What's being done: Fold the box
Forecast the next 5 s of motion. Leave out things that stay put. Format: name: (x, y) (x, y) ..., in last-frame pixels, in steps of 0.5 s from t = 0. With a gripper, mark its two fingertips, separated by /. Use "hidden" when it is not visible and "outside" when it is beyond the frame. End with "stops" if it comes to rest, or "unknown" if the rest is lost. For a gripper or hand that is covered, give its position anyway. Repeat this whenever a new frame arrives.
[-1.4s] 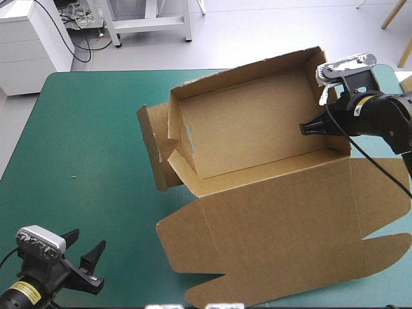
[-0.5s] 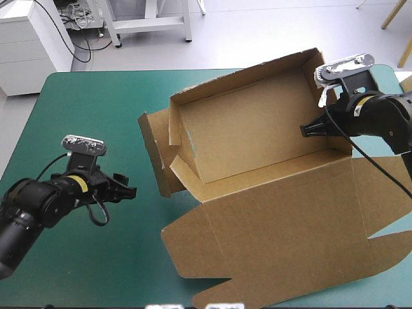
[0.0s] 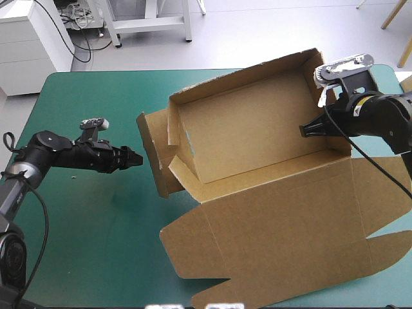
brown cardboard box: (275, 182) (270, 183) (266, 184) (261, 184) (250, 181) (236, 180) (225, 188) (216, 201) (212, 203) stops
left gripper: (142, 158)/(142, 162) (154, 150)/(154, 155) (166, 143)/(166, 147) (170, 136)/(170, 140) (172, 132)/(172, 136) (172, 129)/(172, 134) (159, 134)/(159, 139) (154, 146)/(158, 148) (155, 140)/(161, 142) (151, 124)/(159, 127) (147, 109)/(157, 112)
right gripper: (330, 117)/(336, 116) (316, 116)/(322, 115) (302, 115)/(308, 113) (294, 114)/(299, 113) (285, 112)/(291, 111) (274, 115)/(280, 114) (262, 127)/(268, 126) (258, 141)/(264, 141) (258, 143)/(265, 143) (262, 132)/(272, 132) (266, 122)/(279, 122)

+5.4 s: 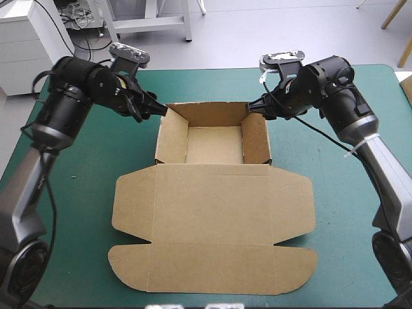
brown cardboard box: (213, 202) (213, 202) (213, 202) (213, 202) (257, 192) (306, 186) (350, 185) stops
left gripper: (144, 97)/(156, 100) (110, 99)/(126, 109) (99, 186)/(116, 193) (79, 224)/(102, 229) (76, 225)/(102, 228) stops
right gripper: (268, 114)/(284, 113) (270, 115)/(287, 115) (258, 133)/(273, 131) (259, 136)/(265, 136) (302, 130)/(307, 131) (355, 131)/(359, 132) (411, 133)/(411, 135) (410, 103)/(411, 107) (391, 103)/(403, 107) (358, 166)/(386, 166) (350, 218)/(380, 216)

